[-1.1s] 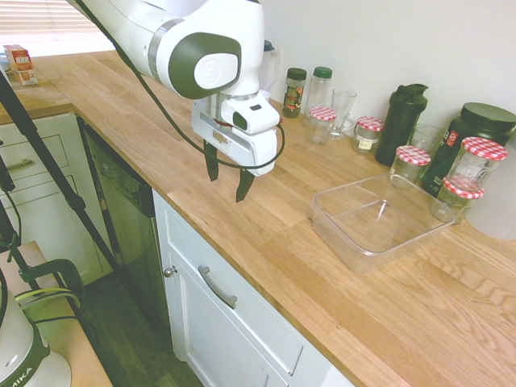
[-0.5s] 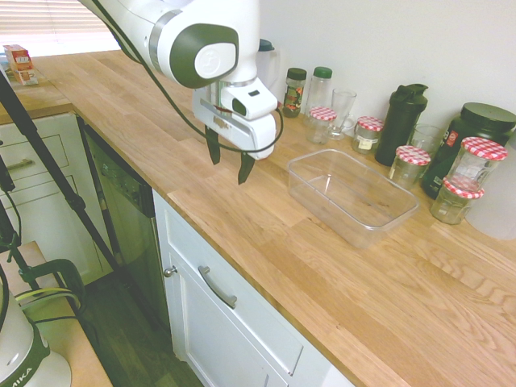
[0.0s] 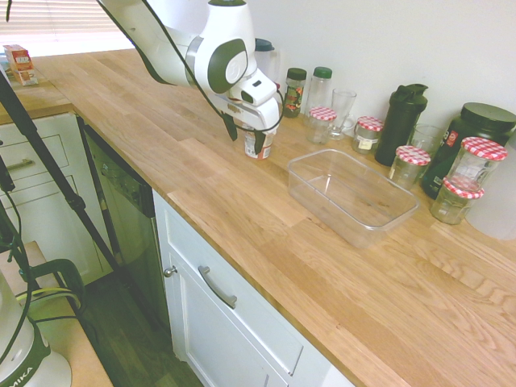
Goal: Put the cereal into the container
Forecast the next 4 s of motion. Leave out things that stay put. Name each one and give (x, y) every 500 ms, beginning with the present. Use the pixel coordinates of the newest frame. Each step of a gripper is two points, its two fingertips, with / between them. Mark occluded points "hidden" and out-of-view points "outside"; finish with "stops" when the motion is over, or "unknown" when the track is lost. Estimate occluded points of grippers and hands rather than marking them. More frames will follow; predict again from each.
small red and white cereal cup: (260, 139) (260, 139) (260, 137) (258, 135) (268, 129) (309, 115) (339, 168) (338, 179) (327, 184)
gripper: (257, 152)/(235, 139) (267, 148)/(245, 137) (269, 144)/(248, 132) (266, 143)/(245, 132) (274, 132)/(258, 124) (318, 119)/(300, 110) (343, 174)/(326, 159) (343, 184)/(327, 171) (332, 190)/(316, 176)

